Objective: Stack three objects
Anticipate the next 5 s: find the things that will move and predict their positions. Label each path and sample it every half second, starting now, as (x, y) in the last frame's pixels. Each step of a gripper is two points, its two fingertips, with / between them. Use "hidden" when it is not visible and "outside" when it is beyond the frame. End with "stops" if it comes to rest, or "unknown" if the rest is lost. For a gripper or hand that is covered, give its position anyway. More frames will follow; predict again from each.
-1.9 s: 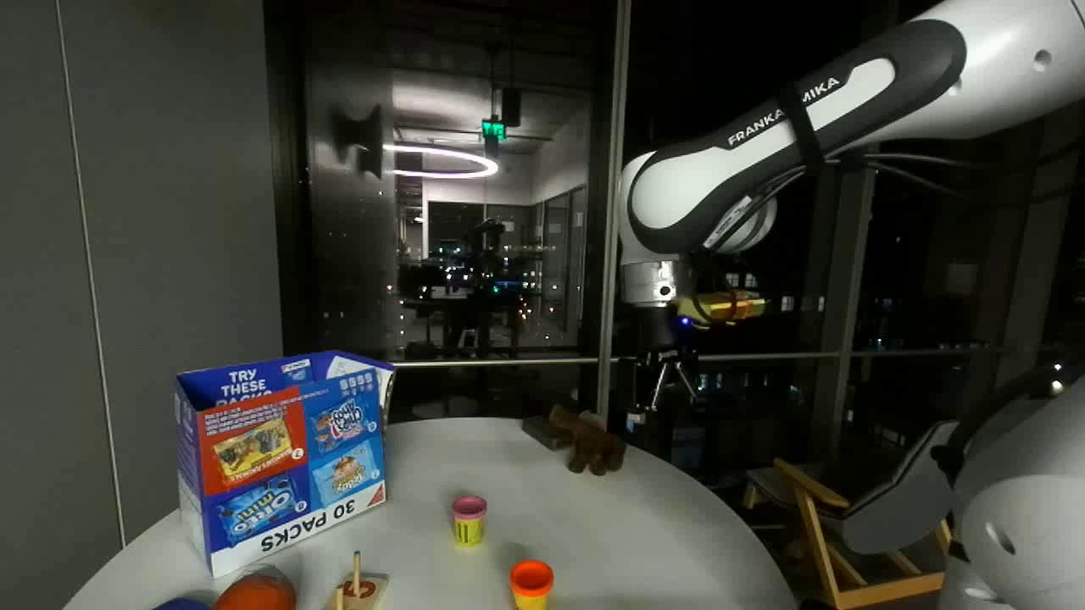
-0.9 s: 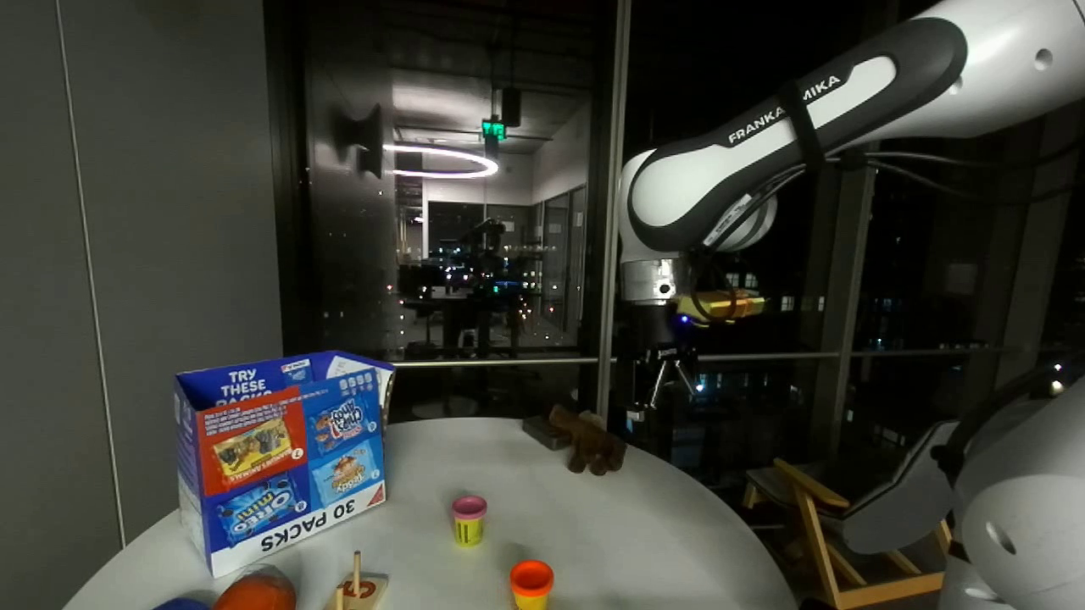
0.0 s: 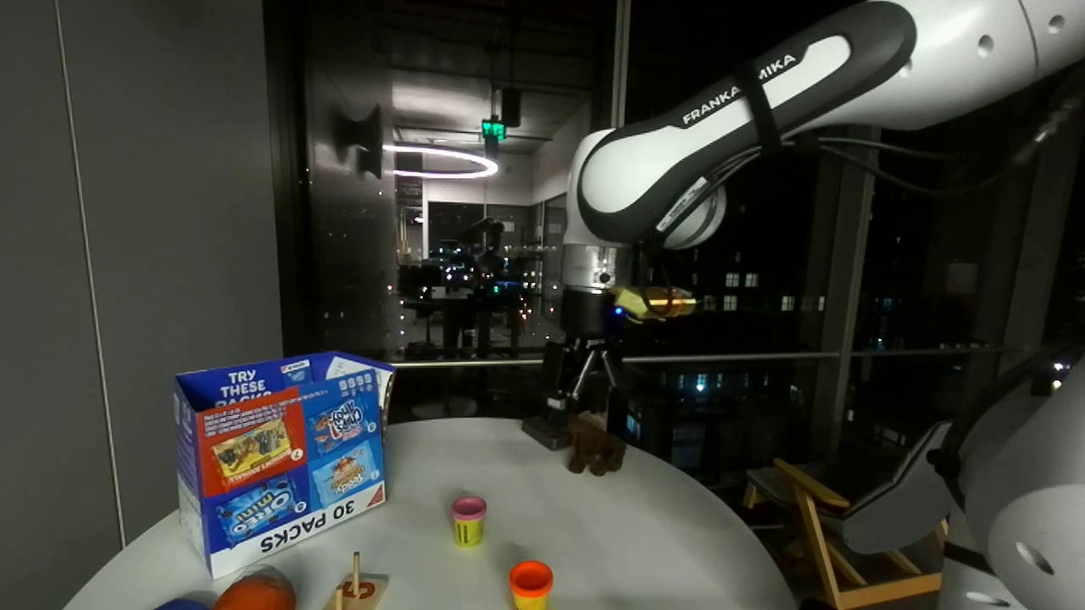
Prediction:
gripper: (602, 409)/(566, 424) (542, 448)/(506, 478) (525, 426)/(490, 454) (501, 452)/(468, 480) (481, 462)/(448, 484) (480, 461)/(448, 482) (489, 487)/(456, 509) (494, 494)/(462, 519) (493, 489)/(463, 516) (488, 502)/(459, 531) (485, 524)/(469, 542)

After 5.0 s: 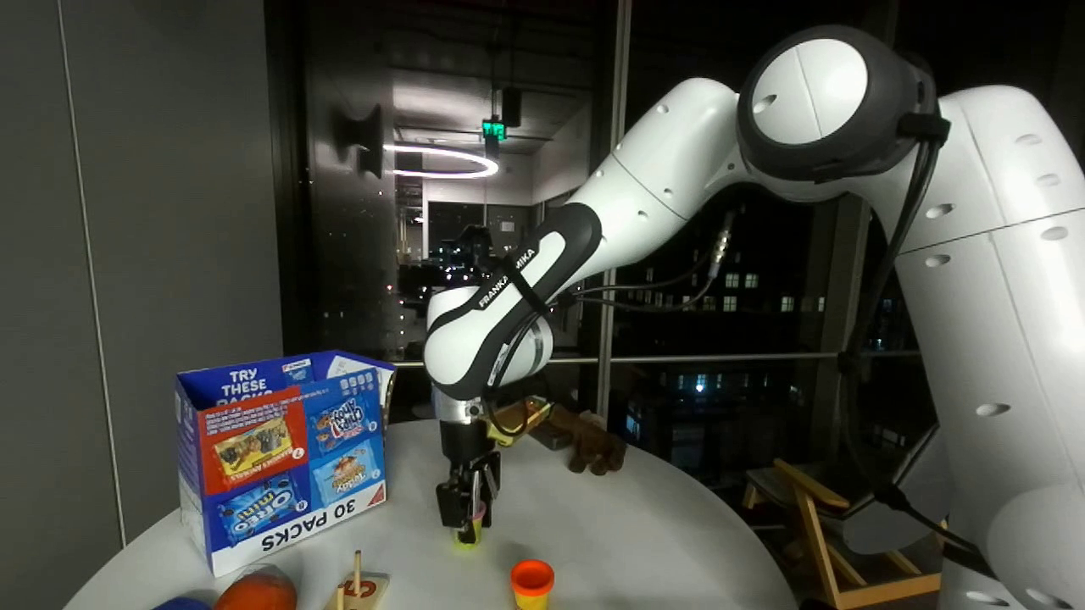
yellow Play-Doh tub with pink lid: (470, 520) (474, 509) (488, 483) (517, 490) (524, 517) (530, 530) (532, 534) (535, 539) (537, 546) (537, 550) (536, 556)
gripper: (485, 524)/(469, 542) (487, 513)/(474, 529) (505, 481)/(490, 495) (531, 493)/(516, 509) (535, 539)/(515, 560) (547, 534)/(524, 553) (551, 540)/(525, 557) (554, 545)/(528, 562) (558, 552)/(532, 569) (559, 556)/(533, 573) (567, 546)/(522, 574)

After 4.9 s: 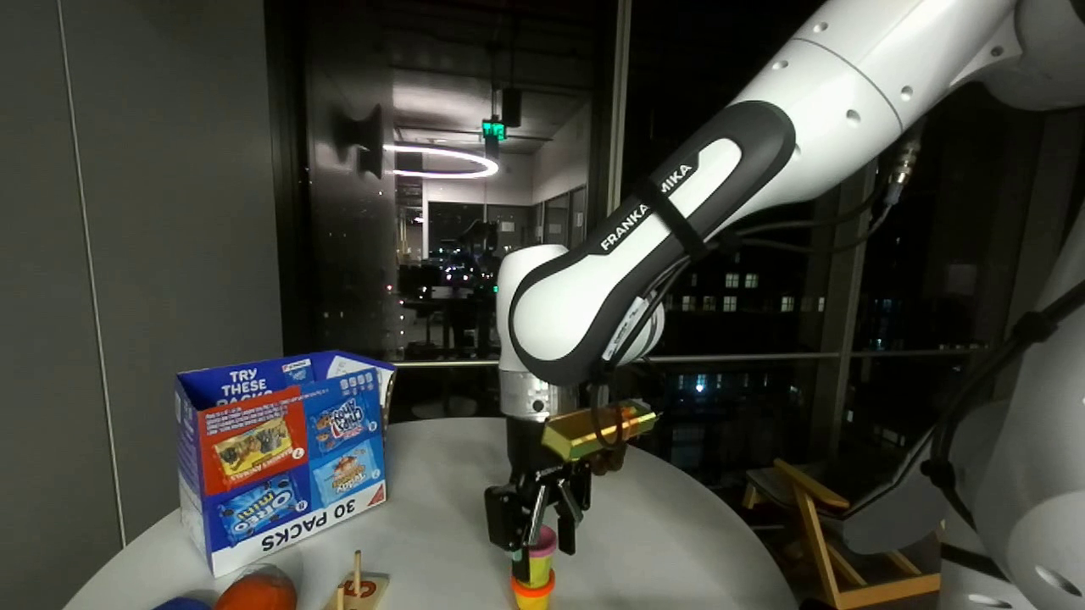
gripper: (565, 549)/(525, 574) (572, 530)/(518, 561) (584, 524)/(529, 554) (583, 527)/(529, 557) (581, 575)/(521, 607) (596, 605)/outside outside outside outside outside outside

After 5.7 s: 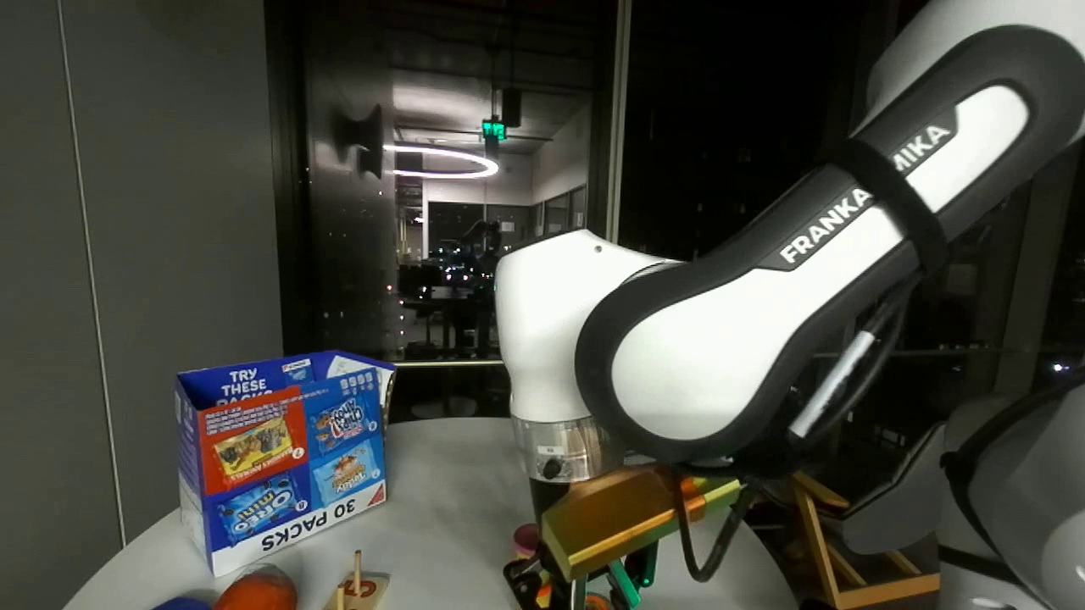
black and orange toy sushi roll: (588, 608) (592, 566) (588, 523) (578, 481) (548, 485) (531, 492) (534, 499) (532, 510) (510, 531) (485, 495) (480, 488)
gripper: outside (621, 579)/(575, 606) (617, 509)/(577, 532) (598, 474)/(566, 497) (565, 476)/(540, 501) (547, 482)/(525, 505) (552, 492)/(531, 515) (553, 493)/(532, 516) (557, 486)/(523, 520) (561, 484)/(522, 520) (588, 508)/(554, 550)

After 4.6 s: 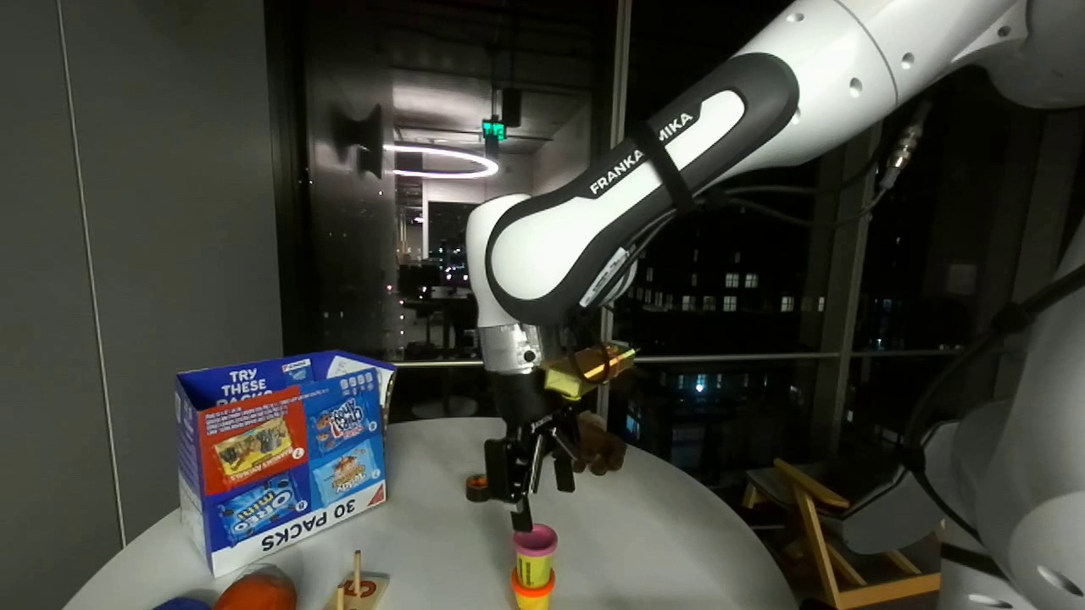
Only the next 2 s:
gripper: (565, 488)/(526, 526) (589, 509)/(554, 550) stops

